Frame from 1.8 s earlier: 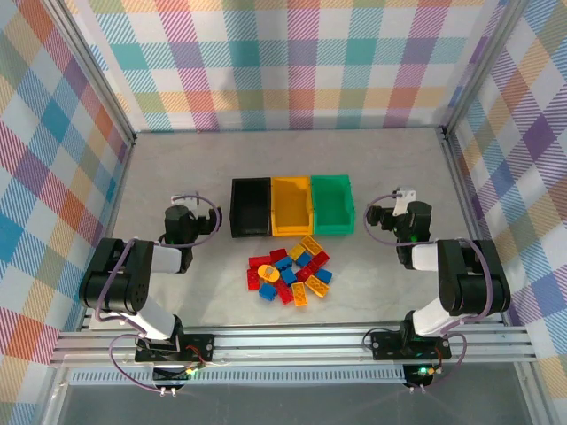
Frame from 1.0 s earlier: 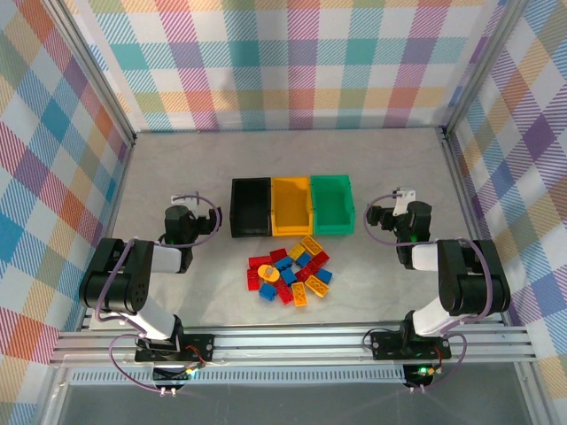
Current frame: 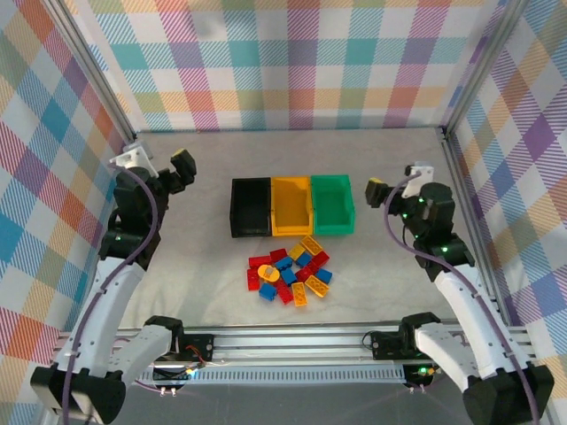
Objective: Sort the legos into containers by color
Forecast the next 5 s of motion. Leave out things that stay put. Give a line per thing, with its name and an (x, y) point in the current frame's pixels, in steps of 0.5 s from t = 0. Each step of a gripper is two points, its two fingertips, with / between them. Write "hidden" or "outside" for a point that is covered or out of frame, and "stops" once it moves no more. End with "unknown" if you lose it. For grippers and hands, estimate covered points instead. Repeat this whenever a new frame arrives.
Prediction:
yellow rectangular lego brick: (316, 286) (316, 286) (316, 286) hidden hidden hidden (316, 260) (324, 227) (327, 207) stops
robot's left gripper: (149, 167)/(182, 153) (196, 211)/(229, 203) (204, 215)/(237, 208) (206, 215)/(240, 210) (207, 217)/(240, 212) (208, 219)/(241, 214) (208, 215)/(242, 211) (221, 231)/(255, 230) (226, 261)/(258, 263) (248, 282)/(270, 286) (257, 289)/(277, 295)
robot's right gripper: (373, 181)/(406, 181) (324, 247)/(348, 243) (317, 287)/(335, 280) (315, 292)/(330, 286) (313, 296)/(326, 291) (312, 291)/(321, 287) (312, 280)/(321, 276) (327, 219)/(336, 217) (324, 199)/(338, 197) (330, 195)/(348, 193) (339, 208)/(359, 207)

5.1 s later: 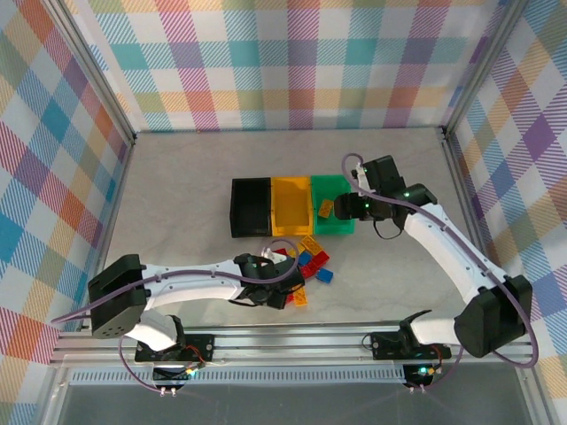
robot's left gripper: (259, 290)/(278, 296) (256, 288)/(280, 295) (257, 291)/(275, 296) (260, 291)/(271, 295) (253, 256)/(264, 258) (239, 207)/(249, 207) (235, 199)/(253, 199) (222, 202)/(244, 201) (213, 208)/(237, 206) stops
robot's right gripper: (339, 209)/(360, 208) (344, 212)/(367, 211) (347, 213)/(371, 212) (349, 214)/(373, 214) (350, 227)/(374, 227) (333, 261)/(356, 257) (322, 276)/(343, 270) (317, 279)/(337, 272) (316, 281)/(336, 273) (318, 277)/(331, 271) (324, 278)/(333, 275)

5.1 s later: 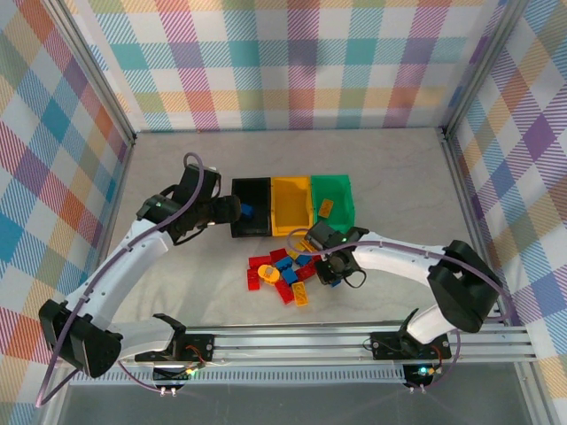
blue square lego brick: (333, 279) hidden (252, 207) (256, 211) (256, 222) (256, 223) (256, 223) (256, 223) hidden hidden (256, 223)
robot's left gripper: (209, 210)/(233, 208) (203, 209)/(228, 206) (194, 215)/(220, 211) (198, 229)/(222, 224) (223, 271)/(244, 269) (241, 282)/(259, 281) (243, 282)/(260, 283) (246, 280)/(255, 281) (248, 252)/(257, 253) (283, 200)/(292, 201) (280, 194)/(289, 195)
robot's right gripper: (325, 277)/(334, 273) (291, 233)/(300, 229) (248, 204)/(256, 201) (244, 196)/(258, 190) (288, 203)/(304, 199) (303, 207)/(321, 203) (307, 206)/(326, 202) (310, 206)/(329, 203) (324, 213)/(343, 210) (333, 234)/(353, 233) (334, 251)/(353, 249)

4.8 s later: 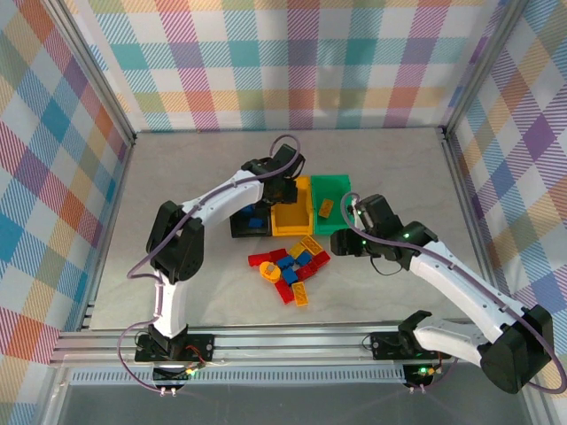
red rectangular lego brick: (319, 260) (319, 260) (319, 260) hidden (319, 260) (320, 260) (321, 260) (321, 260) (321, 260) (310, 240) (300, 220)
robot's left gripper: (280, 195)/(288, 196) (277, 193)/(294, 194) (258, 198)/(278, 198) (234, 212)/(256, 210) (230, 211)/(252, 209) (229, 210)/(251, 209) (229, 210)/(251, 209) (227, 212)/(249, 210) (227, 212)/(249, 210) (224, 212)/(247, 210) (218, 221)/(241, 219)
robot's right gripper: (334, 243)/(353, 242) (327, 256)/(346, 255) (319, 262)/(340, 260) (310, 262)/(333, 260) (313, 257)/(332, 255) (313, 257)/(334, 255) (315, 260)/(336, 255) (314, 262)/(334, 256) (316, 261)/(331, 256) (315, 252)/(330, 246) (293, 206)/(308, 202)

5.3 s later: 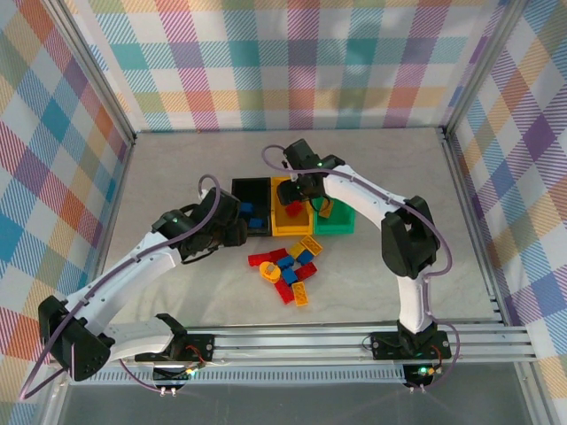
robot's left gripper: (216, 233)/(239, 232) (228, 259)/(250, 258) (251, 272)/(273, 272) (257, 271)/(280, 273) (262, 269)/(283, 271) (256, 271)/(279, 274) (257, 274)/(281, 277) (258, 275)/(281, 279) (260, 276)/(283, 280) (265, 275)/(282, 278) (261, 271)/(277, 274)
robot's right gripper: (286, 198)/(304, 192) (298, 205)/(317, 200) (316, 217)/(338, 212) (322, 221)/(346, 216) (326, 223)/(350, 219) (327, 224)/(352, 220) (328, 224)/(353, 220) (329, 225)/(354, 220) stops

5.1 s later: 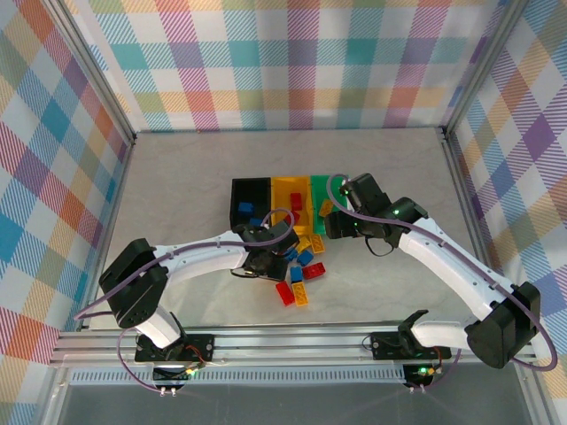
yellow oval lego piece: hidden hidden (283, 269) (283, 269) hidden hidden hidden hidden (329, 197) stops
robot's left gripper: (261, 270)/(278, 274) (259, 271)/(283, 276) (264, 269)/(287, 274) (267, 268)/(285, 272) (276, 246)/(295, 252) (317, 196)/(336, 201) (320, 193)/(339, 197) (311, 188)/(334, 192) (268, 198)/(293, 203) (240, 221)/(266, 225) (237, 218)/(263, 221)
robot's right gripper: (332, 226)/(357, 221) (332, 226)/(359, 221) (334, 227)/(361, 222) (337, 229)/(363, 224) (347, 223)/(374, 221) (359, 229)/(386, 230) (358, 234)/(385, 235) (353, 238)/(379, 239) (338, 246)/(363, 245) (323, 256)/(347, 254) (316, 264)/(340, 261)

